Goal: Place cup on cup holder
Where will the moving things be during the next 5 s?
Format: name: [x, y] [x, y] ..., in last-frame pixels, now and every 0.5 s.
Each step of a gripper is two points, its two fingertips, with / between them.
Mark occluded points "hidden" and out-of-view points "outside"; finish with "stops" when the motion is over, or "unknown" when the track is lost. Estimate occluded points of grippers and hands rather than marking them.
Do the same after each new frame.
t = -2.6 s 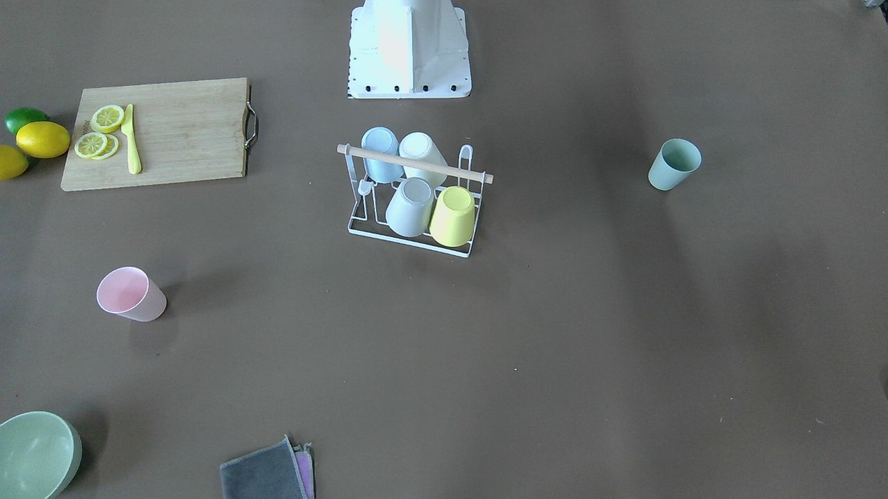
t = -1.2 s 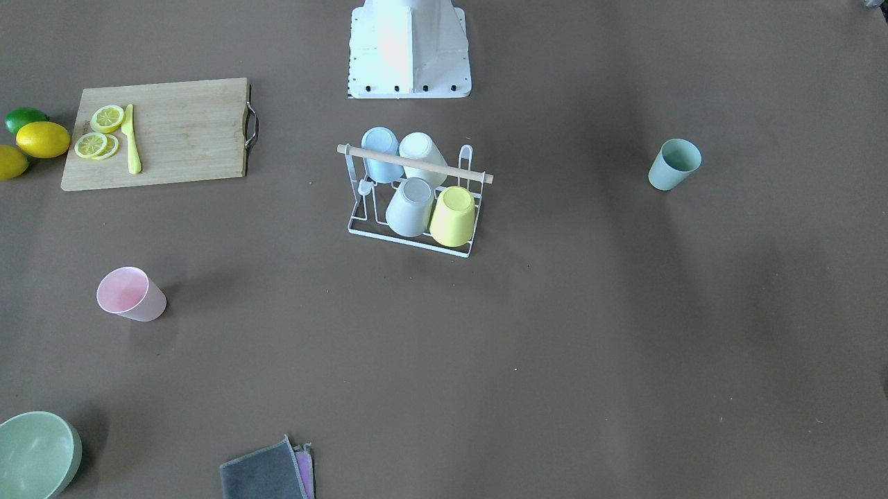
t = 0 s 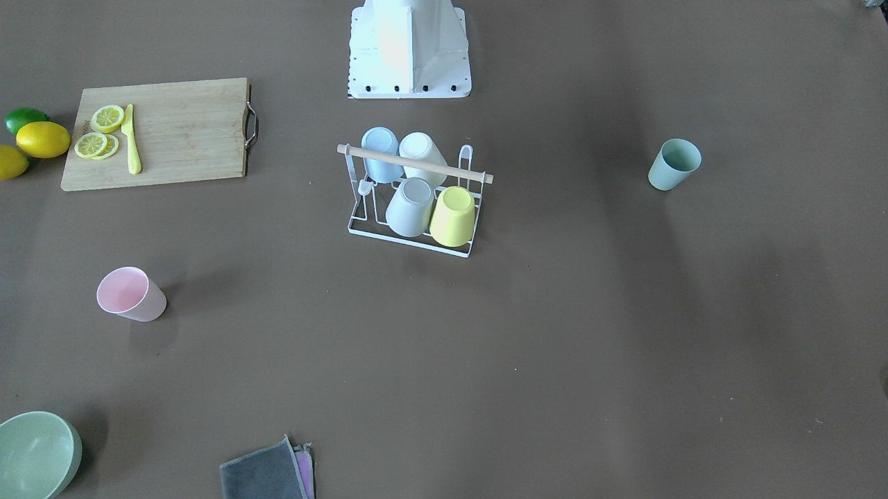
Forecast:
robot's left gripper: outside outside outside outside outside/[836, 198] [811, 210]/[752, 202] [780, 216]/[728, 199] [756, 227]/[706, 209] [737, 231]/[687, 213] [713, 226]/[667, 206] [705, 210]/[662, 190]
robot's right gripper: outside outside outside outside [8, 295]/outside [68, 329]/outside [111, 367]/[44, 380] [130, 377]/[66, 394] [159, 352]/[98, 368] [160, 334]/[101, 353] [160, 325]/[104, 345]

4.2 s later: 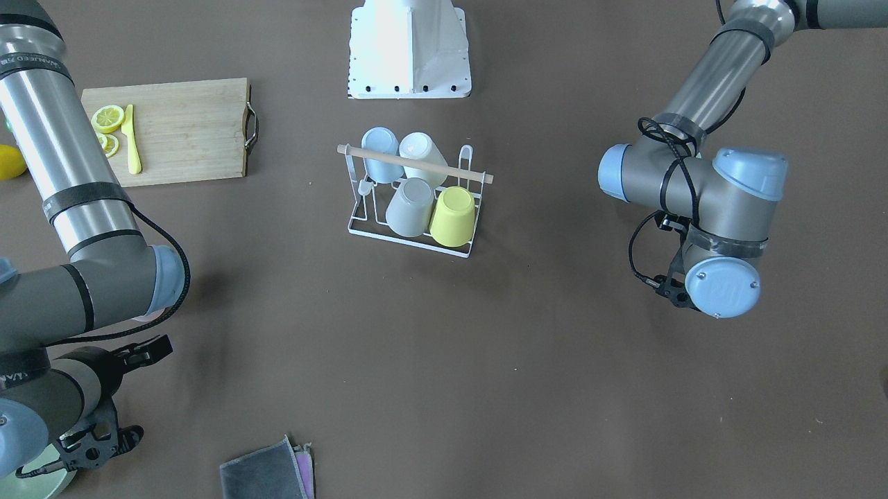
robot's left gripper: [725, 230]/[677, 211] [711, 218]/[666, 198] [701, 207]/[658, 186] [698, 200]/[656, 181] [694, 197]/[653, 178] [694, 187]/[653, 168] [693, 179]/[652, 160] [700, 179]/[661, 159] [700, 177]/[661, 157] stops
robot's right gripper: [160, 342]/[100, 361] [160, 329]/[103, 348] [162, 323]/[107, 344] [162, 317]/[108, 338] [172, 312]/[119, 333] [174, 311]/[121, 334] [171, 310]/[117, 333] [168, 306]/[115, 329] stops

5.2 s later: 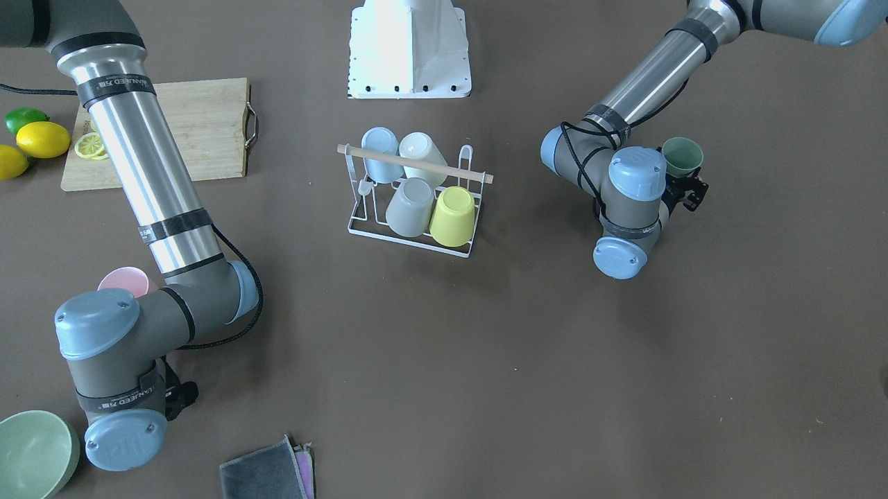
mint green cup: [676, 162] [681, 161] hidden hidden [630, 187] [604, 174] [574, 158] [536, 133] [500, 111] [491, 115] [483, 118]
robot's left gripper: [696, 170]/[660, 152] [693, 167]/[665, 152] [708, 171]/[677, 155] [691, 170]/[657, 156] [655, 191]/[619, 176] [624, 185]/[590, 166] [587, 177]/[552, 153] [531, 147]/[495, 125] [521, 124]/[484, 105] [510, 119]/[474, 105] [498, 129]/[462, 116]
robot's right gripper: [169, 301]/[116, 325] [168, 300]/[115, 324] [168, 298]/[116, 321] [168, 296]/[116, 320] [160, 297]/[122, 315] [157, 296]/[121, 314] [158, 300]/[122, 319] [165, 310]/[128, 331] [164, 324]/[124, 348] [151, 329]/[110, 355] [142, 324]/[98, 350]

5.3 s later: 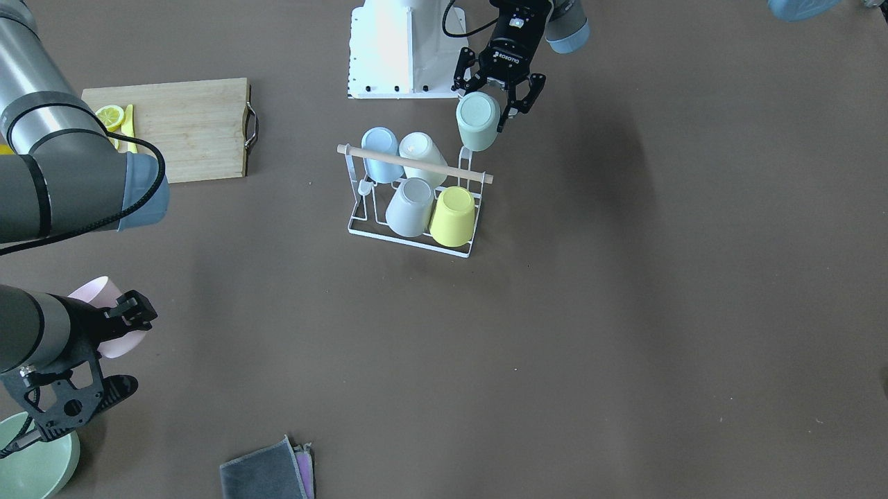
mint green cup: [477, 121] [473, 126] [468, 132] [465, 139] [465, 150] [465, 161] stops
pink cup: [110, 315] [171, 299] [233, 283] [284, 264] [308, 235] [332, 206] [347, 188] [356, 179] [364, 170] stops
robot's left gripper: [501, 134]/[465, 122] [503, 137]/[466, 128] [491, 142]/[454, 133] [483, 145]/[448, 136] [484, 146]/[447, 136] [493, 143]/[442, 130] [486, 127]/[434, 107] [511, 169]/[457, 143] [584, 237]/[529, 210] [754, 254]/[693, 239] outside/[858, 214]
robot's right gripper: [165, 326]/[121, 352] [239, 331]/[198, 358] [311, 302]/[274, 335] [308, 256]/[275, 297] [317, 222]/[284, 266] [371, 188]/[343, 232] [388, 157]/[366, 201] [383, 158]/[366, 200] [387, 155]/[371, 198] [389, 145]/[378, 188] [390, 143]/[382, 184]

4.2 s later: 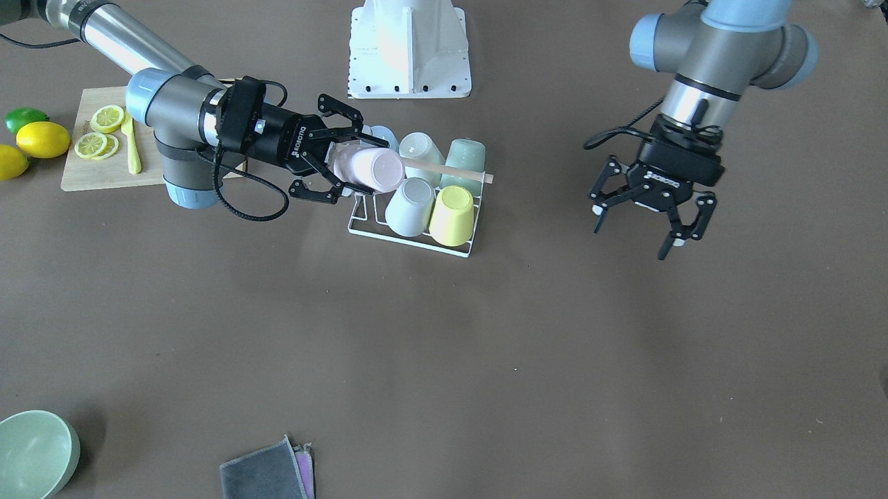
robot's left gripper: [653, 257]/[594, 232] [829, 234]/[770, 231] outside outside outside stops

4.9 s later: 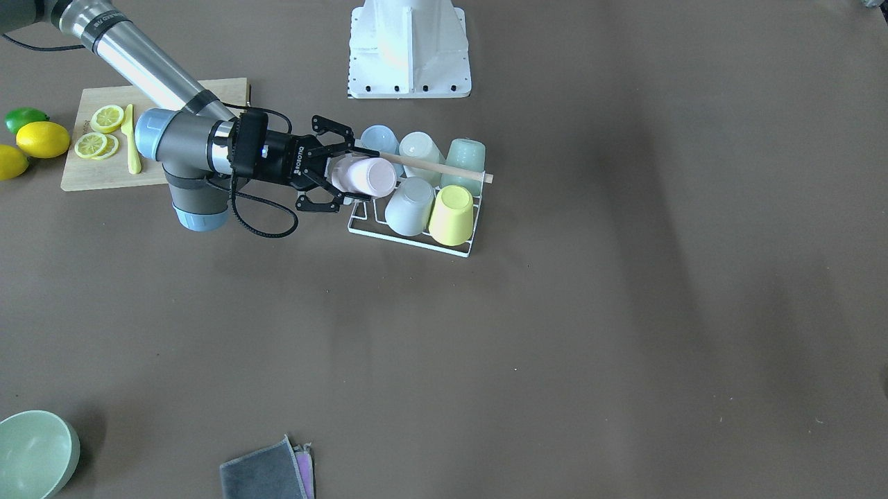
pink cup: [362, 175] [363, 176] [364, 178] [365, 184] [366, 201] stops
robot's right gripper: [382, 160]/[374, 199] [382, 160]/[374, 200] [384, 164]/[376, 203] [384, 159]/[374, 207] [380, 155]/[369, 211] [352, 189]/[331, 248] [306, 271]/[266, 329] [274, 351]/[221, 392] [212, 418]/[150, 438] [192, 388]/[130, 394] [134, 334]/[77, 338]

